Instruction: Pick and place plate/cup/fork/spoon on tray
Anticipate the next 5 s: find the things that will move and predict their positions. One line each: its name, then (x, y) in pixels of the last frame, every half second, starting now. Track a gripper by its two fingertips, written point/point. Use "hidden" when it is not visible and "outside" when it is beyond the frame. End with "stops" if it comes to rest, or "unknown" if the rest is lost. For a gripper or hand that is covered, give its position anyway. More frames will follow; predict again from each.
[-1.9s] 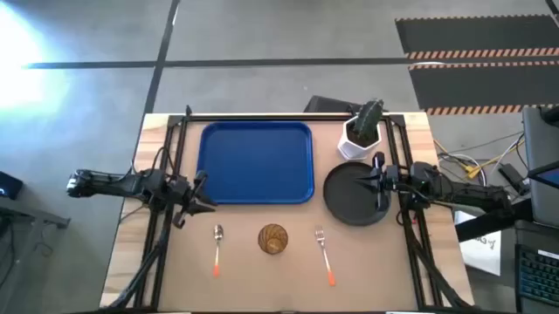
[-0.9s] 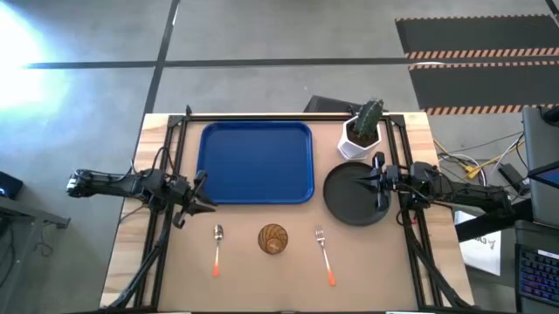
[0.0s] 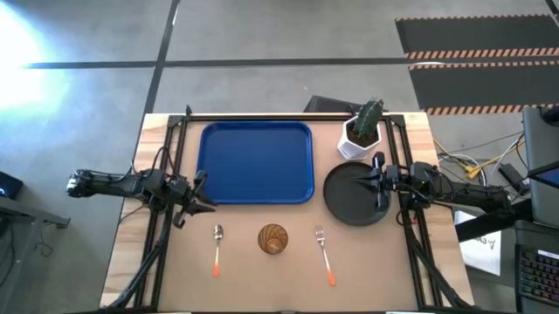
robot's left gripper: (216, 208)/(214, 211) (216, 208)/(214, 211) (216, 208)/(214, 211) (216, 208)/(214, 211) (216, 208)/(214, 211) (216, 207)/(214, 210) (202, 174)/(201, 178) (187, 158)/(185, 162) (197, 139)/(198, 150) (200, 161)/(204, 168) (198, 188)/(204, 193)
robot's right gripper: (351, 181)/(351, 181) (351, 181)/(351, 181) (351, 181)/(351, 181) (351, 181)/(351, 181) (351, 181)/(351, 181) (351, 177)/(351, 177) (353, 167)/(353, 167) stops

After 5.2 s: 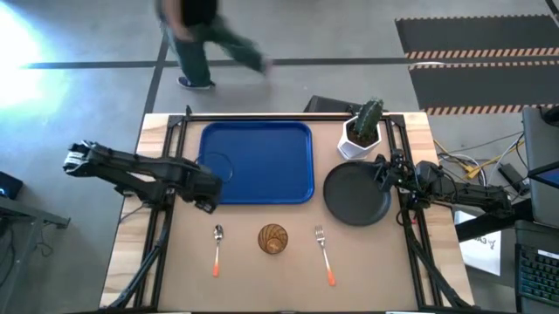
spoon with orange handle: (218, 249) (218, 249) (218, 249) (218, 249) (218, 249) (217, 249) (221, 242) (239, 213) stops
robot's left gripper: (194, 200)/(202, 204) (207, 232)/(218, 237) (208, 254)/(220, 256) (215, 259)/(227, 261) (210, 255)/(222, 256) (212, 255)/(217, 256) (223, 251)/(223, 251) (216, 196)/(216, 196) (225, 200)/(225, 200) (230, 216)/(236, 219) (226, 214)/(237, 218)

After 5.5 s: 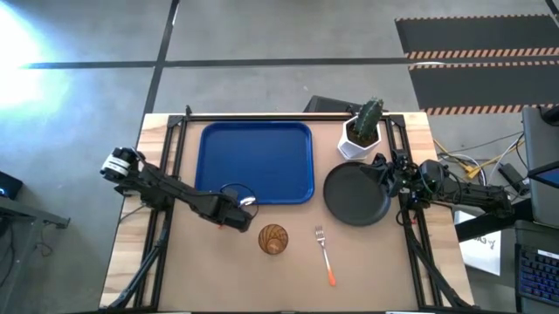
spoon with orange handle: (237, 212) (223, 189) (214, 171) (220, 171) (227, 170) (229, 171) (226, 172) stops
robot's left gripper: (229, 214)/(239, 218) (235, 205)/(235, 205) (211, 173)/(211, 173) (230, 163)/(230, 163) (235, 173)/(235, 173) (227, 172)/(227, 172) (222, 176)/(222, 176) (225, 176)/(225, 176) (224, 171)/(228, 171) (229, 149)/(232, 149) (224, 128)/(225, 129)

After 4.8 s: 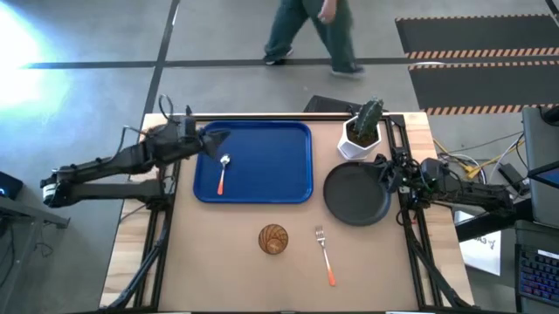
black round plate: (356, 194) (356, 194) (356, 194) (356, 194) (356, 194) (356, 194) (356, 194) (356, 194) (356, 194) (346, 181) (329, 161)
robot's left gripper: (224, 130)/(226, 131) (222, 126)/(223, 129) (211, 125)/(212, 128) (210, 129)/(211, 132) (211, 131)/(212, 135) (210, 134)/(210, 137) (209, 134)/(209, 137) (209, 134)/(209, 137) stops
robot's right gripper: (356, 166)/(355, 165) (345, 164)/(345, 161) (335, 191)/(337, 187) (342, 208)/(345, 204) (329, 211)/(332, 207) (328, 213)/(331, 210) (326, 215)/(329, 213) (324, 214)/(331, 207) (321, 214)/(329, 207) (326, 211)/(326, 211) (315, 205)/(315, 205)

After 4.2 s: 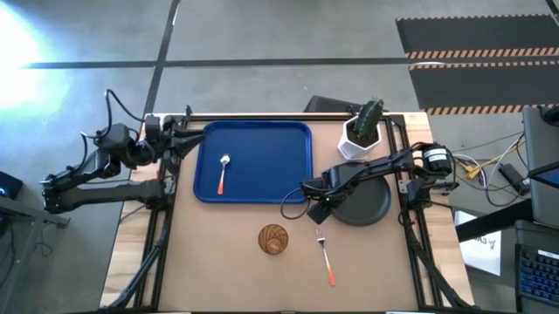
black round plate: (356, 194) (340, 173) (323, 153) (301, 141) (262, 159) (255, 168) (263, 167) stops
robot's right gripper: (323, 213)/(328, 208) (327, 212)/(327, 212) (306, 193)/(306, 193) (289, 159)/(289, 159) (256, 179)/(256, 179) (252, 194)/(252, 194) (256, 193)/(256, 193) (257, 195)/(257, 195) (262, 197)/(262, 197) (261, 198)/(262, 197) (255, 201)/(256, 194)

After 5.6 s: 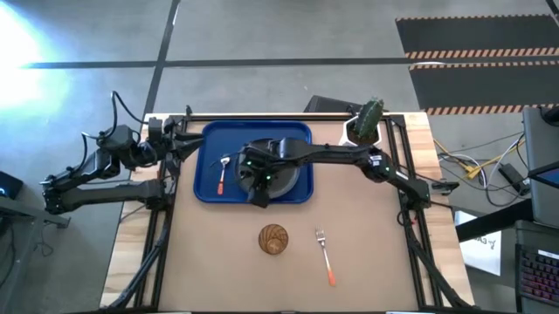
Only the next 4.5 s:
amber patterned cup: (273, 239) (273, 239) (273, 239) (273, 239) (273, 239) (274, 233) (278, 204) (289, 138) (298, 113) (295, 129)
robot's right gripper: (251, 194)/(253, 186) (258, 196)/(259, 186) (278, 215)/(281, 206) (278, 228)/(282, 219) (277, 233)/(282, 224) (278, 233)/(280, 229) (281, 199)/(281, 199) (308, 116)/(308, 115) (305, 104)/(305, 104) (300, 120)/(300, 120)

